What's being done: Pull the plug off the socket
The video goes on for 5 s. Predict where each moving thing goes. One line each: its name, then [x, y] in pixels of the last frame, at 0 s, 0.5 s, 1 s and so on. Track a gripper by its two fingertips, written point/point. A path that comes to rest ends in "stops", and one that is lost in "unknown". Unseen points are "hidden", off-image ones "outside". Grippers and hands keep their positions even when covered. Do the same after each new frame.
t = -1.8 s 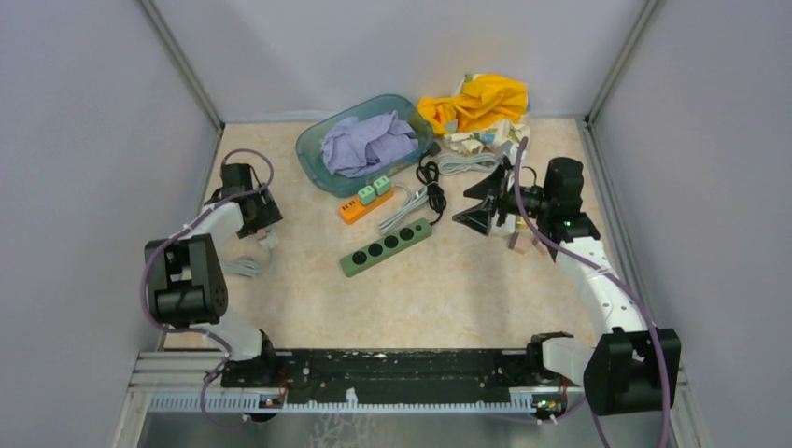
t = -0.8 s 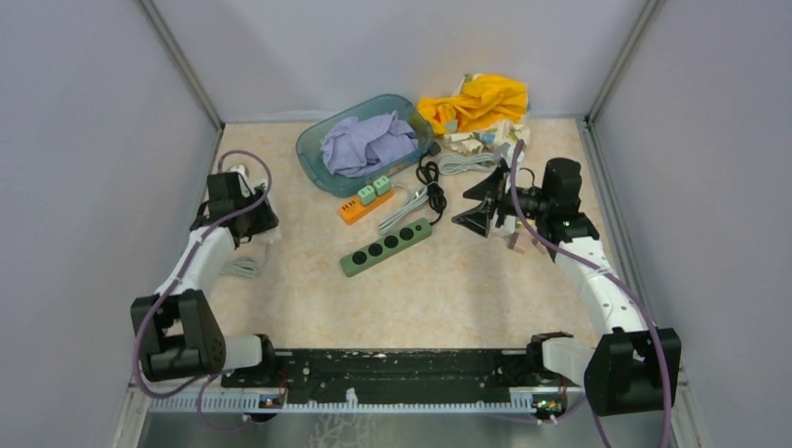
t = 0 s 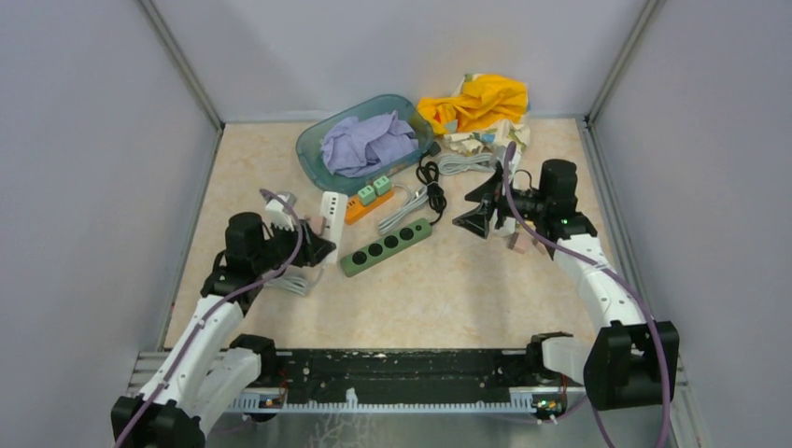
white power strip: [332, 226] [362, 238] [402, 272] [415, 282] [427, 292] [438, 301] stops
pink plug: [318, 225] [341, 234] [385, 264] [404, 275] [423, 285] [438, 293] stops
pink plug: hidden [335, 251] [373, 277] hidden hidden hidden hidden [418, 298] stops
robot's left gripper: [321, 241]/[334, 244] [349, 249]/[359, 258] [388, 280]/[395, 293] [414, 297]/[421, 313] [422, 299]/[429, 315] [422, 294]/[432, 317] [419, 279]/[433, 312] [407, 269]/[422, 304] [393, 265]/[411, 300] stops
robot's right gripper: [452, 219]/[463, 197] [453, 221]/[464, 199] [455, 221]/[467, 199] [457, 219]/[469, 198] [457, 219]/[470, 198] [458, 219]/[471, 198] [460, 218]/[473, 197] [459, 220]/[471, 198] [458, 225]/[466, 200] [457, 228]/[464, 201] [455, 242]/[458, 210]

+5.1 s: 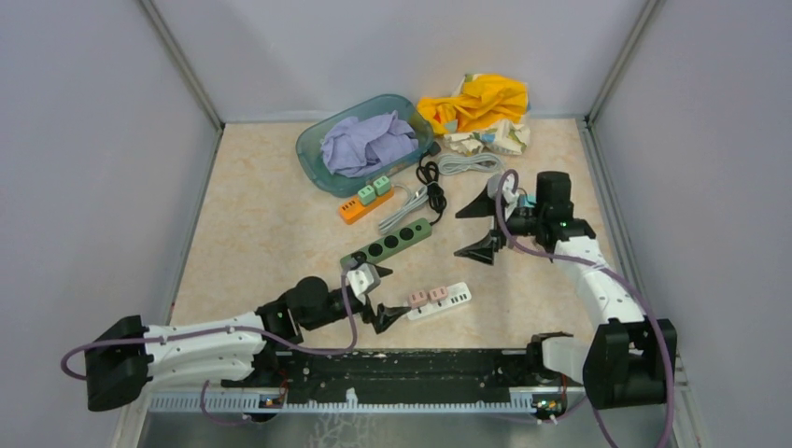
pink plug: [438, 293] [438, 293] [438, 293] [438, 293] [438, 293] [437, 292] [437, 290] [436, 286] [435, 282] [434, 278] [435, 271]
robot's left gripper: [394, 273]/[411, 307] [392, 282]/[406, 314] [396, 286]/[409, 314] [410, 284]/[420, 309] [414, 289]/[422, 310] [421, 294]/[425, 304] [420, 294]/[424, 304] [420, 295]/[424, 305] [420, 295]/[424, 305] [420, 295]/[424, 305] [413, 276]/[428, 309]
robot's right gripper: [453, 252]/[454, 216] [436, 295]/[426, 258] [442, 310]/[430, 285] [439, 299]/[434, 290] [439, 299]/[434, 290] [438, 298]/[434, 290] [437, 296]/[434, 287] [434, 298]/[430, 289] [435, 294]/[431, 285] [434, 285]/[431, 276] [439, 274]/[436, 264]

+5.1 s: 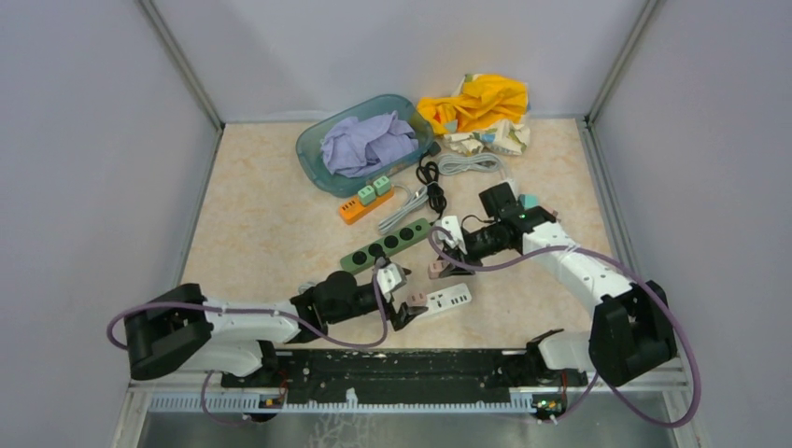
robot's left gripper: [412, 273]/[428, 307] [403, 271]/[418, 306] [404, 272]/[417, 304] [406, 272]/[418, 305] [408, 275]/[418, 306] [408, 279]/[417, 308] [408, 275]/[418, 305] [408, 262]/[418, 287] [415, 267]/[421, 284] stops

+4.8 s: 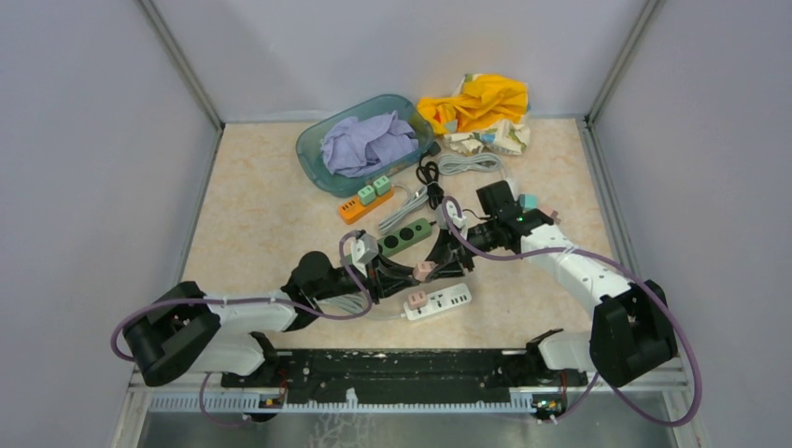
pink plug: [423, 270] [419, 269] [390, 256] [345, 239] [320, 240] [312, 228] stops
robot's left gripper: [418, 276]/[418, 278] [414, 273]/[416, 278] [384, 262]/[387, 266] [341, 246]/[345, 247] [316, 248]/[319, 245] [306, 231]/[310, 222] [303, 238]/[313, 213] [298, 249]/[311, 226] [309, 257]/[321, 239] [329, 255]/[338, 250] [356, 262]/[367, 274]
robot's right gripper: [424, 277]/[421, 268] [427, 289]/[418, 259] [432, 281]/[426, 249] [433, 276]/[429, 243] [433, 275]/[430, 242] [433, 274]/[430, 242] [433, 274]/[430, 241] [433, 274]/[430, 241] [434, 278]/[430, 244] stops

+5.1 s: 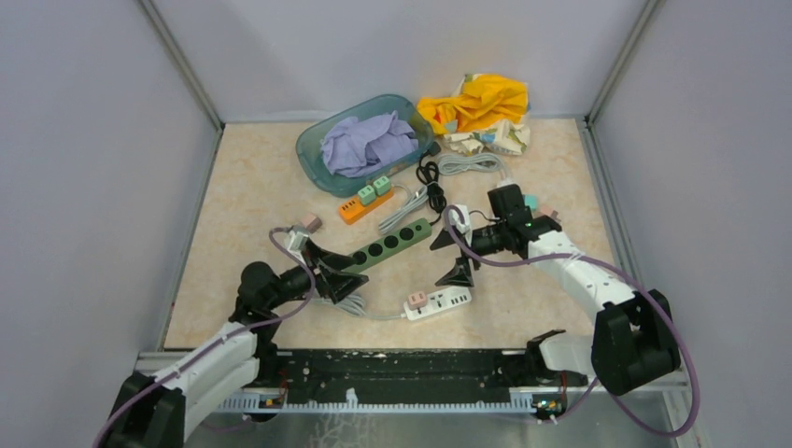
robot's left gripper: [356, 260]/[367, 277] [349, 255]/[363, 277] [360, 267]/[374, 294] [375, 283]/[389, 315] [386, 287]/[399, 321] [405, 289]/[416, 319] [411, 297]/[419, 320] stops
robot's right gripper: [435, 282]/[430, 249] [434, 288]/[428, 254] [432, 292]/[425, 258] [419, 305]/[411, 280] [414, 308]/[410, 299] [413, 306]/[410, 297] stops

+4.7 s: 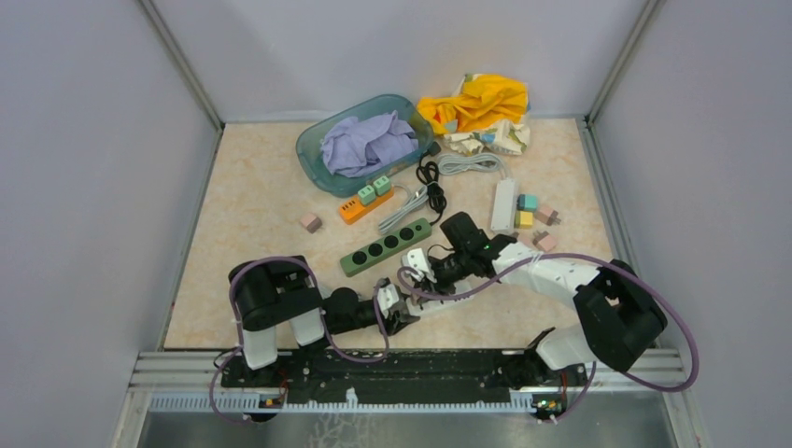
pink plug: [418, 296] [418, 295] [418, 295] [419, 294] [420, 292] [420, 283] [423, 272] [421, 265] [418, 260] stops
robot's left gripper: [414, 299]/[420, 317] [414, 300]/[420, 317] [414, 299]/[421, 316] [413, 299]/[420, 317] [413, 299]/[420, 317] [408, 281]/[422, 313] [400, 268]/[417, 300] [386, 262]/[406, 292] [386, 255]/[408, 284] stops
robot's right gripper: [416, 299]/[414, 291] [415, 301]/[413, 292] [418, 301]/[415, 292] [414, 298]/[412, 289] [417, 300]/[414, 291] [418, 287]/[416, 278] [421, 275]/[420, 266] [419, 266]/[418, 258] [417, 260]/[416, 251] stops

